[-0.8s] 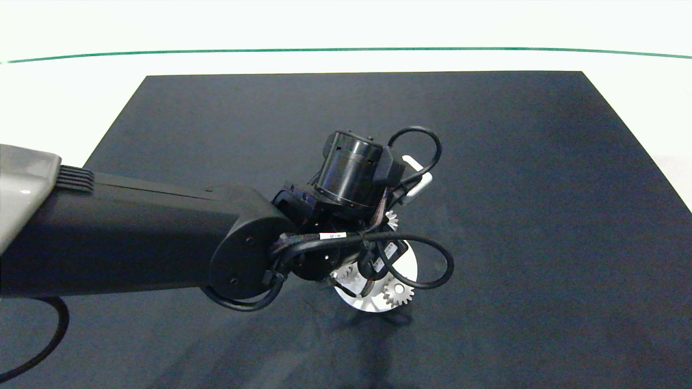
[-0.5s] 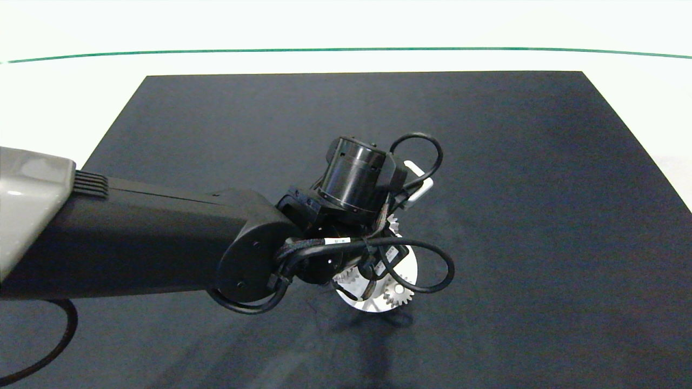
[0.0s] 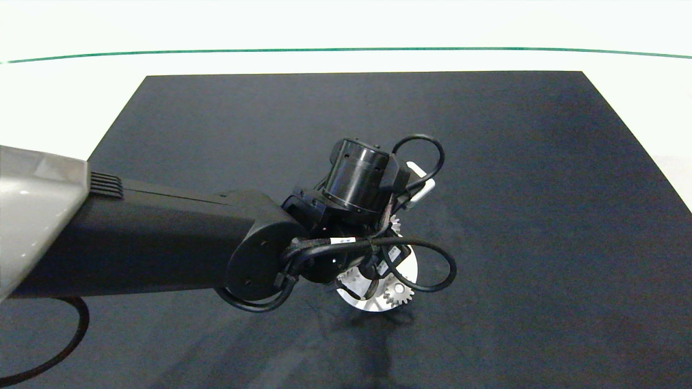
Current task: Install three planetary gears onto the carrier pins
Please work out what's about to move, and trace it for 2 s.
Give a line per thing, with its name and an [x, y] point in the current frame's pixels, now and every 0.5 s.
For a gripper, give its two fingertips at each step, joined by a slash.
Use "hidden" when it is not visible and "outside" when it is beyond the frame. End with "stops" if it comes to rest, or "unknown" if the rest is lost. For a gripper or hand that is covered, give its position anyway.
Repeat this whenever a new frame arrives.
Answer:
robot's left gripper: [382, 226]/[386, 230] [364, 208]/[405, 253] [364, 209]/[405, 253] [308, 186]/[352, 230] [175, 140]/[239, 181]

